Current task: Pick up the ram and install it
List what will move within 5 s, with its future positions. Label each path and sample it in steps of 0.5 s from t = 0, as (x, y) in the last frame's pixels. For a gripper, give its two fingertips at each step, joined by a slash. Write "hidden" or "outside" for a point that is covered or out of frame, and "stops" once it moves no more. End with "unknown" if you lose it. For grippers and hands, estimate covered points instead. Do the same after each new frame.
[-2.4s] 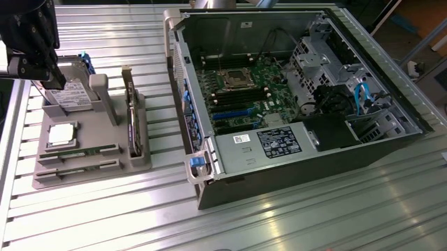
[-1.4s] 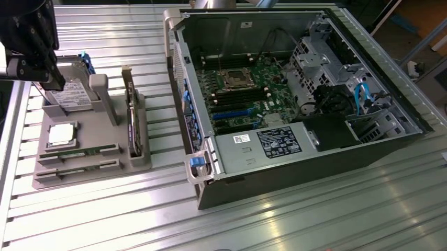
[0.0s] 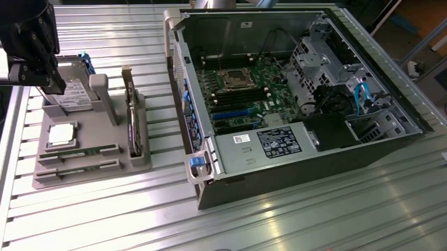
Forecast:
gripper: (58, 89)/(58, 89) (60, 92)/(60, 92) (62, 96)/(62, 97) (62, 97)/(62, 97) (62, 97)/(62, 98) (60, 103)/(60, 103) (69, 123)/(69, 123) (71, 128)/(71, 128) (73, 131)/(73, 131) stops

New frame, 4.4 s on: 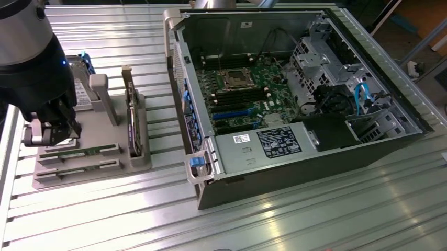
gripper: (74, 132)/(74, 133) (74, 133)/(74, 134) (74, 136)/(73, 136) (74, 136)/(73, 136) (74, 135)/(73, 138) (74, 133)/(73, 141) (74, 133)/(73, 141) (76, 137)/(75, 145) (78, 140)/(76, 148) (80, 144)/(78, 152) (81, 148)/(80, 156)

